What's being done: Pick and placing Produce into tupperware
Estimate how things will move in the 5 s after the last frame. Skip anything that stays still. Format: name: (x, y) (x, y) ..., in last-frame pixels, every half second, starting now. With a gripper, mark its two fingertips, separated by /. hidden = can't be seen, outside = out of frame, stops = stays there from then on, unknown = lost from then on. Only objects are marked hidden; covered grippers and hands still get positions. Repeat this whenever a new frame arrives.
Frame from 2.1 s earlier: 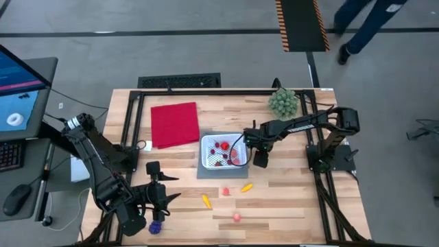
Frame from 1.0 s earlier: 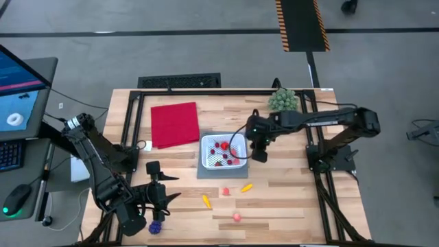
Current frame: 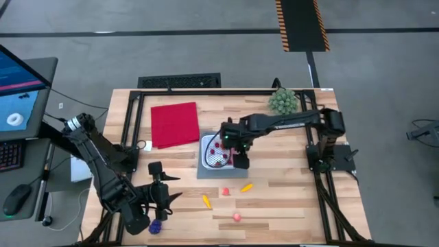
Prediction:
yellow toy banana: (206, 201) (206, 201) (206, 201) hidden hidden hidden (219, 161) (221, 145) (226, 144) (228, 150) (228, 151)
robot's left gripper: (180, 179)/(182, 192) (185, 177)/(186, 189) (196, 184)/(194, 191) (205, 194)/(203, 200) (207, 197)/(204, 203) (210, 191)/(210, 192) (216, 167)/(215, 169) (219, 139)/(219, 142) (225, 144)/(224, 146) (223, 150)/(223, 152) (223, 140)/(223, 149)
robot's right gripper: (236, 161)/(236, 151) (250, 167)/(248, 154) (279, 181)/(273, 165) stops

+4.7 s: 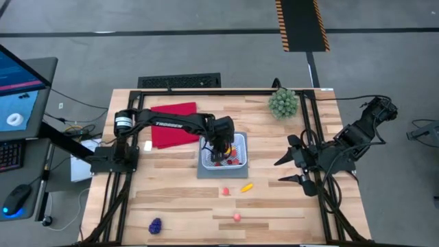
yellow toy banana: (247, 187) (247, 187) (247, 187) (247, 187) (247, 187) (247, 187) hidden hidden (242, 176) (237, 152) (228, 132)
robot's left gripper: (225, 147)/(225, 151) (227, 134)/(226, 145) (209, 144)/(204, 157) (174, 163)/(165, 178) (177, 170)/(170, 184) (182, 176)/(176, 189) (186, 175)/(181, 189) (186, 175)/(181, 188) (187, 171)/(183, 185) stops
robot's right gripper: (279, 180)/(275, 165) (271, 175)/(270, 160) (267, 174)/(266, 159) (262, 176)/(261, 163) (258, 185)/(257, 173) (252, 188)/(251, 178) (249, 191)/(248, 182) (248, 189)/(247, 186) (244, 180)/(244, 178) (240, 152)/(240, 150) (228, 134)/(228, 132)

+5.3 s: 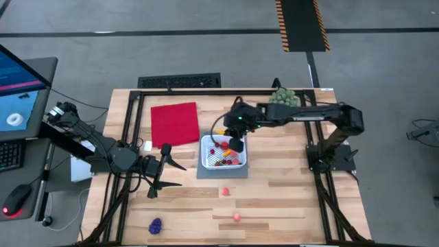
yellow toy banana: (223, 132) (222, 144) (215, 153) stops
robot's left gripper: (187, 171)/(183, 185) (187, 171)/(183, 185) (187, 170)/(184, 184) (187, 168)/(183, 183) (187, 159)/(185, 173) stops
robot's right gripper: (225, 135)/(225, 134) (224, 142)/(225, 137) (223, 139)/(224, 128) (245, 145)/(242, 132) (267, 167)/(260, 153) (258, 180)/(253, 166) (247, 184)/(243, 171) (243, 177)/(240, 164) (247, 186)/(245, 175) (246, 214)/(245, 201) (241, 221)/(240, 209)

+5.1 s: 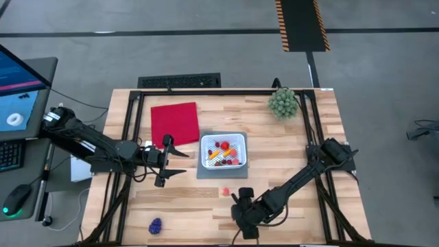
pink toy peach: hidden hidden hidden hidden (223, 198) (224, 167) (224, 146) hidden (231, 155) stops
robot's right gripper: (239, 221)/(238, 208) (237, 222)/(236, 210) (238, 225)/(237, 214) (234, 224)/(233, 216) (226, 213)/(225, 207) (225, 175)/(224, 169) (224, 154)/(224, 150) (227, 153)/(229, 143) (228, 185)/(226, 172) (227, 194)/(225, 182) (227, 196)/(225, 184)

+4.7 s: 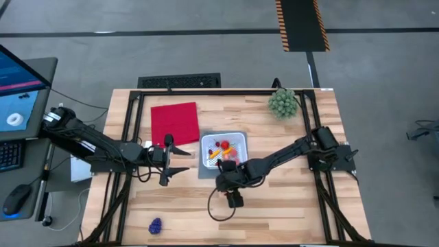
yellow toy banana: (228, 150) (228, 149) (228, 142) (228, 138) (228, 138) (228, 138) (228, 138) hidden hidden hidden hidden
pink toy peach: (230, 156) (230, 155) (227, 149) (226, 145) (226, 145) (226, 145) (226, 145) hidden hidden (226, 145) (226, 145)
white plastic basket container: (224, 150) (223, 147) (222, 143) stops
robot's left gripper: (191, 155)/(190, 168) (191, 155)/(190, 168) (191, 155)/(190, 168) (191, 155)/(190, 168) (191, 155)/(190, 168) (191, 155)/(190, 168) (191, 155)/(190, 168) (191, 155)/(190, 168) (191, 156)/(190, 168) (191, 155)/(190, 167) (173, 186)/(176, 195)
robot's right gripper: (225, 195)/(223, 182) (227, 197)/(225, 184) (226, 198)/(224, 185) (226, 198)/(224, 185) (225, 197)/(224, 188) (227, 197)/(226, 188) (225, 195)/(225, 191) (223, 166)/(223, 161) (226, 146)/(227, 142) (225, 147)/(227, 134) (231, 146)/(232, 132)

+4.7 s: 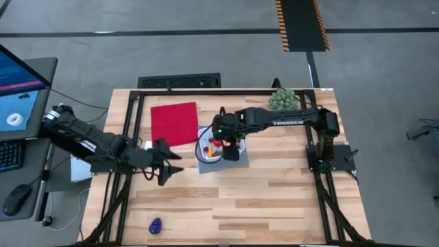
purple toy grapes: (155, 226) (155, 226) (160, 224) (172, 219) (173, 218) (175, 216) (176, 215) hidden hidden hidden hidden
robot's left gripper: (183, 158)/(185, 168) (165, 202)/(170, 208) (150, 226)/(159, 228) (154, 229)/(167, 233) (160, 216)/(169, 226) (168, 206)/(174, 219) (171, 206)/(177, 218) (181, 204)/(184, 210) (192, 166)/(196, 176) (196, 162)/(198, 169) (199, 171)/(203, 180)
robot's right gripper: (224, 148)/(225, 135) (233, 146)/(234, 131) (235, 142)/(235, 128) (238, 145)/(237, 131) (238, 146)/(238, 131) (239, 150)/(241, 135) (241, 151)/(243, 137) (242, 151)/(243, 137) (250, 152)/(252, 137) (258, 161)/(258, 146) (275, 161)/(278, 147)

